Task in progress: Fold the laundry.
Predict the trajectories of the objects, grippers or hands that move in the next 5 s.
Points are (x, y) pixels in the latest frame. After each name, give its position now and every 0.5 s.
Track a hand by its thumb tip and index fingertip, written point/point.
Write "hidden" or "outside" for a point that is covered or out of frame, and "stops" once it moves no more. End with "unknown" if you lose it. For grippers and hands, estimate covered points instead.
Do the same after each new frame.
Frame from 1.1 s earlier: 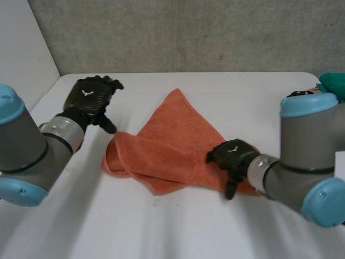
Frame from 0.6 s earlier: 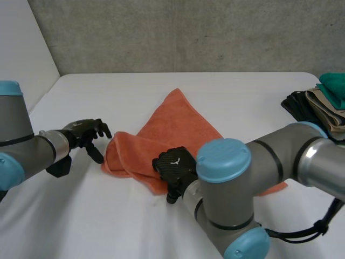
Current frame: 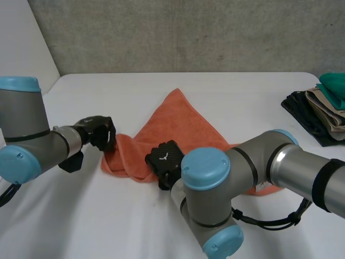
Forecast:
orange towel: (185, 150) (208, 136) (208, 144) (210, 133) (194, 108) (177, 145) (179, 138) (181, 132) (183, 126) (187, 72) (185, 55)
left robot hand: (107, 149)/(113, 146) (114, 108)/(121, 79) (137, 178)/(147, 145) (130, 144)/(134, 134) (108, 104)/(114, 95) (105, 169)/(117, 132) (91, 153)/(100, 123) (77, 136)/(83, 115) (64, 119)/(66, 107) (58, 70)/(60, 58) (58, 64)/(60, 51)
right robot hand: (163, 187)/(151, 167) (251, 96)/(241, 79) (262, 109)/(252, 94) (276, 87)/(268, 74) (275, 65)/(266, 47) (268, 172)/(253, 142) (285, 153)/(271, 129) (302, 134)/(289, 117) (319, 115)/(307, 104) (305, 66)/(297, 51) (293, 58)/(287, 41)

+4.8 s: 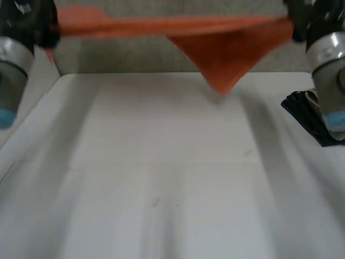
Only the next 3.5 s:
orange towel: (189, 39) (179, 80) (170, 120) (169, 125) (173, 115) (178, 107) (180, 125) (181, 136)
left robot hand: (55, 41)/(56, 29) (62, 99)/(66, 84) (69, 158)/(75, 139) (69, 160)/(74, 148) (65, 121)/(72, 109) (61, 86)/(71, 70) (64, 145)/(73, 130) (66, 180)/(74, 166)
right robot hand: (296, 37)/(291, 19) (287, 90)/(280, 74) (277, 143)/(269, 129) (280, 157)/(270, 143) (294, 124)/(285, 110) (308, 88)/(300, 73) (303, 135)/(291, 120) (299, 163)/(286, 148)

